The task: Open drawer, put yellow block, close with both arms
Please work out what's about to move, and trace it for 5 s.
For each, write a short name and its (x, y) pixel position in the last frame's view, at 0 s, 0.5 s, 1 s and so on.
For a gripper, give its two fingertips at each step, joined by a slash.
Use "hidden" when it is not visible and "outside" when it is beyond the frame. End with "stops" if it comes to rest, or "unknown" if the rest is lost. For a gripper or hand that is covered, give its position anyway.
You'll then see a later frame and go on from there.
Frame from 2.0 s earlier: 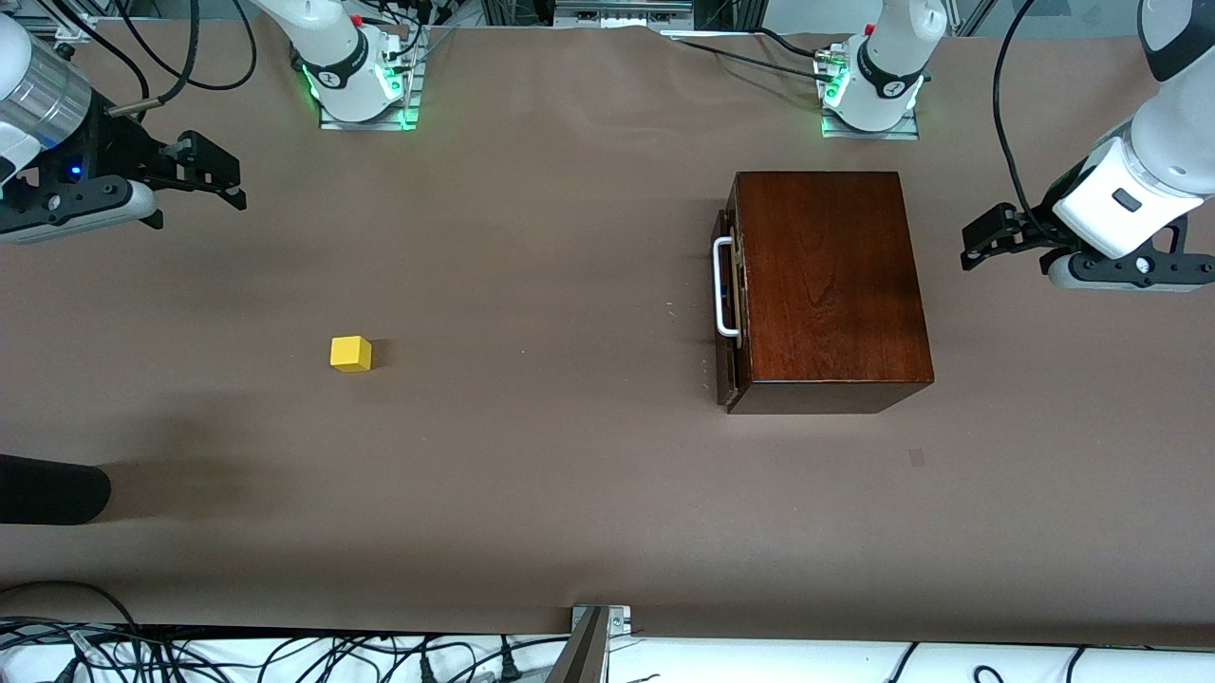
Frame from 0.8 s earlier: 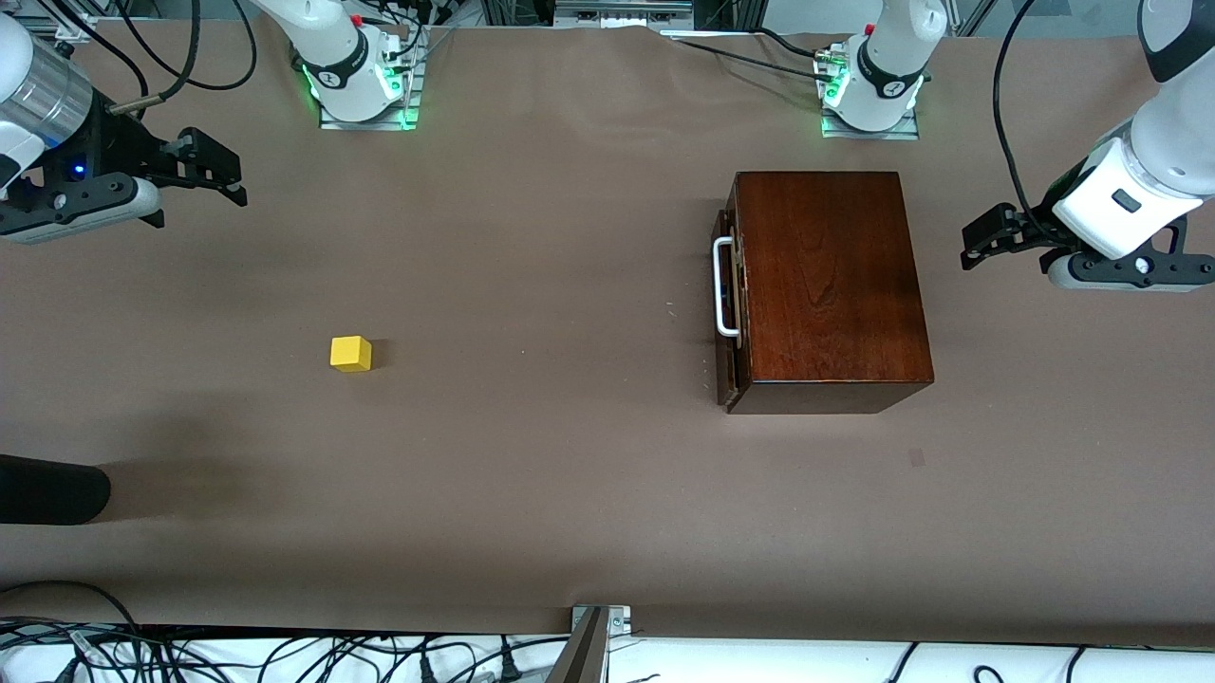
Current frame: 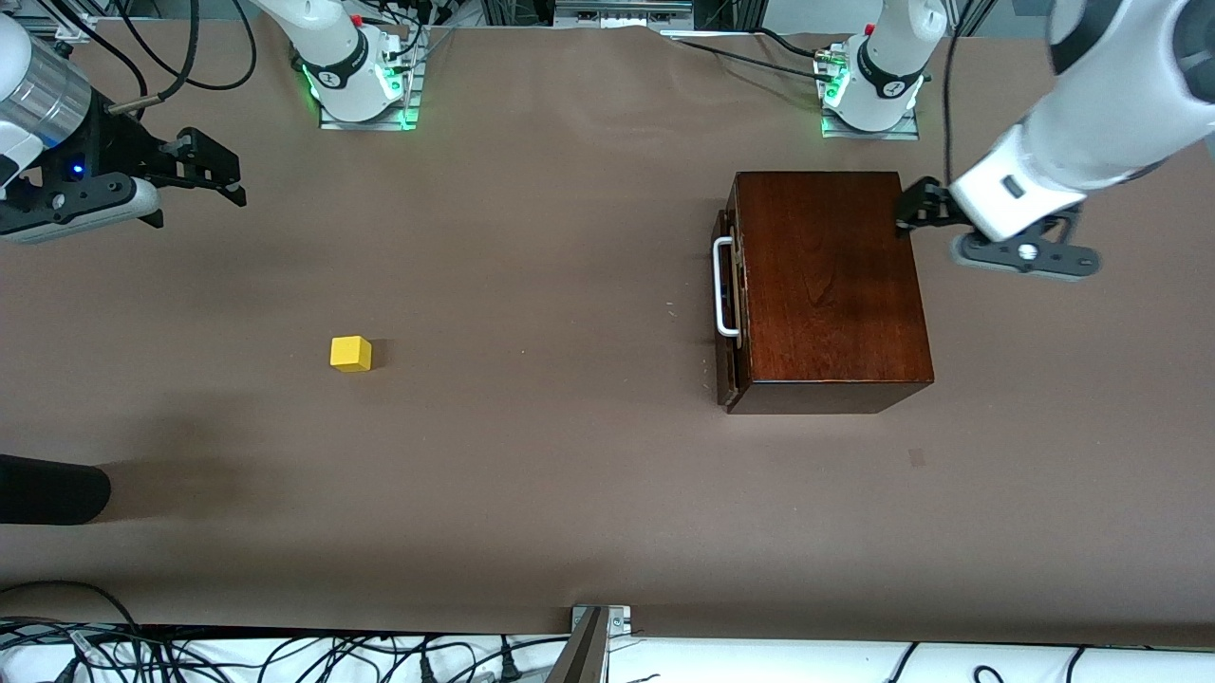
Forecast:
yellow block: (351, 353) (351, 353) (351, 353) (351, 353) (351, 353) (351, 353) (351, 353) (351, 353) (362, 349) (415, 328) (467, 308)
wooden drawer with white handle: (809, 288) (809, 288) (809, 288) (809, 288) (807, 288) (797, 288) (775, 288) (754, 288) (737, 288) stops
robot's left gripper: (908, 223)/(982, 234) (760, 246)/(828, 253) (681, 250)/(740, 252) (682, 268)/(736, 270) (672, 276)/(723, 277) (656, 284)/(707, 284) (622, 283)/(673, 283) (600, 281)/(651, 282) (620, 268)/(673, 270) (704, 277)/(772, 273) (863, 300)/(939, 305)
robot's right gripper: (163, 219)/(239, 199) (163, 219)/(239, 199) (163, 217)/(238, 197) (160, 215)/(236, 196) (157, 216)/(233, 198) (205, 261)/(272, 246) (266, 316)/(323, 304) (313, 352)/(363, 344) (328, 355)/(368, 350) (335, 363)/(365, 358) (373, 342)/(404, 328)

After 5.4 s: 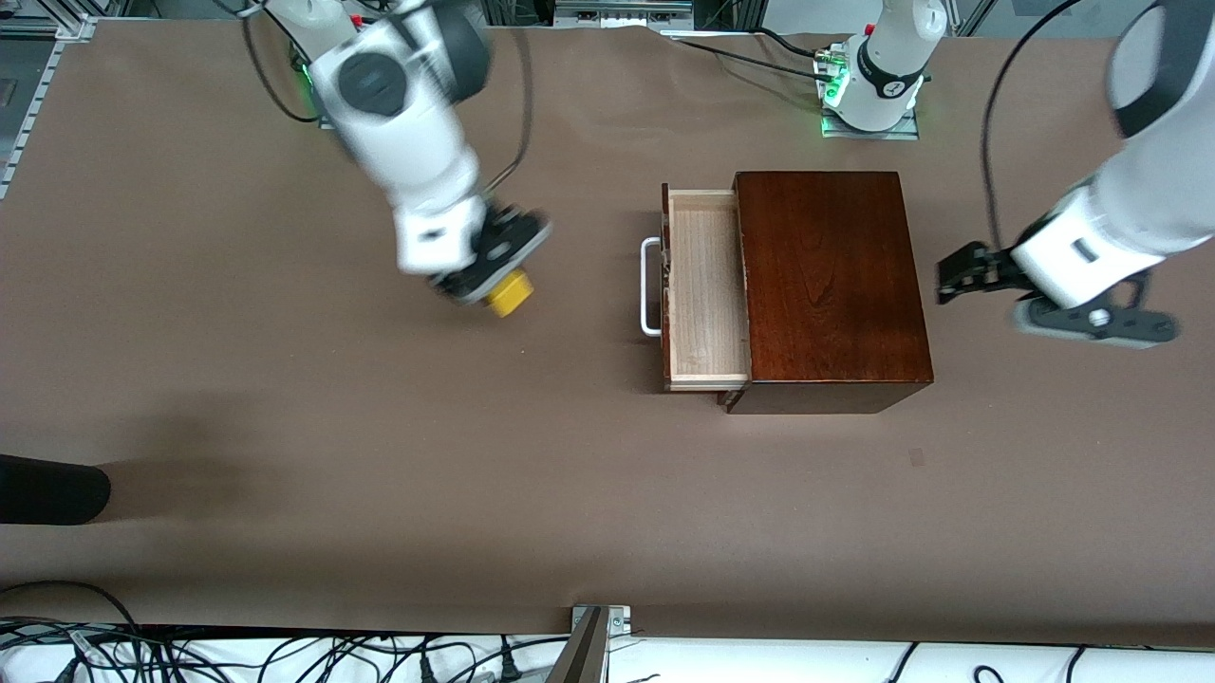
yellow block: (507, 292) (622, 236) (701, 213) (698, 228) (696, 244) (694, 254) (693, 259) stops
robot's left gripper: (954, 287)/(1032, 296) (1022, 258)/(1099, 259) (1009, 243)/(1085, 246) (1008, 242)/(1084, 245) (1003, 242)/(1080, 245) (1002, 242)/(1079, 245) (1002, 242)/(1079, 245) (1001, 241)/(1078, 245) (972, 215)/(1047, 232) (865, 177)/(904, 231) (715, 173)/(734, 234)
robot's right gripper: (490, 297)/(517, 272) (651, 219)/(664, 189) (697, 225)/(701, 198) (690, 250)/(692, 224) (693, 255)/(695, 229) (693, 268)/(694, 243) (688, 286)/(691, 247) (653, 302)/(672, 253) (428, 290)/(491, 236) (161, 230)/(243, 198) (160, 225)/(237, 202)

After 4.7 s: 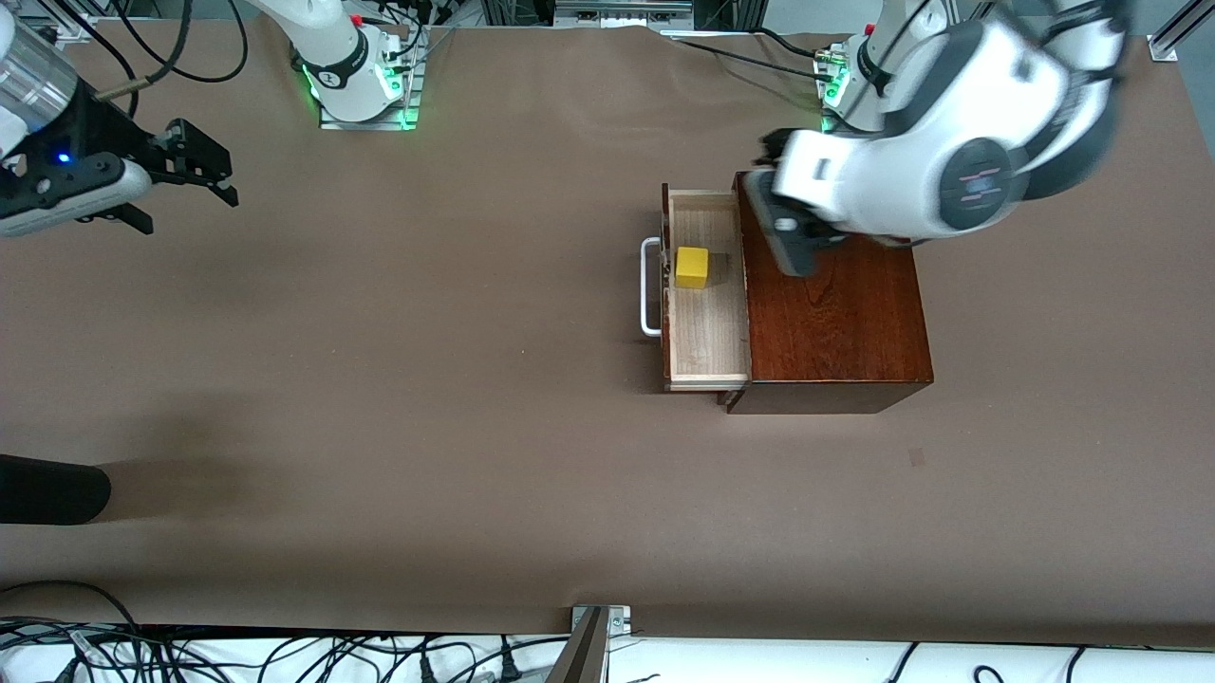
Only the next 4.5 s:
wooden drawer with white handle: (737, 288) (737, 288) (737, 288) (761, 288) (804, 288) stops
robot's left gripper: (773, 162)/(798, 221) (670, 198)/(681, 258) (626, 233)/(623, 286) (671, 245)/(668, 297) (716, 246)/(718, 299) (721, 249)/(723, 305) (747, 259)/(759, 320) (845, 309)/(882, 372) (910, 305)/(986, 335) (1017, 270)/(1094, 272)
robot's right gripper: (152, 226)/(231, 200) (162, 225)/(239, 203) (163, 225)/(240, 202) (169, 224)/(247, 201) (172, 229)/(251, 206) (162, 230)/(242, 209) (142, 241)/(223, 227) (134, 248)/(216, 235) (122, 254)/(205, 242) (119, 255)/(203, 244)

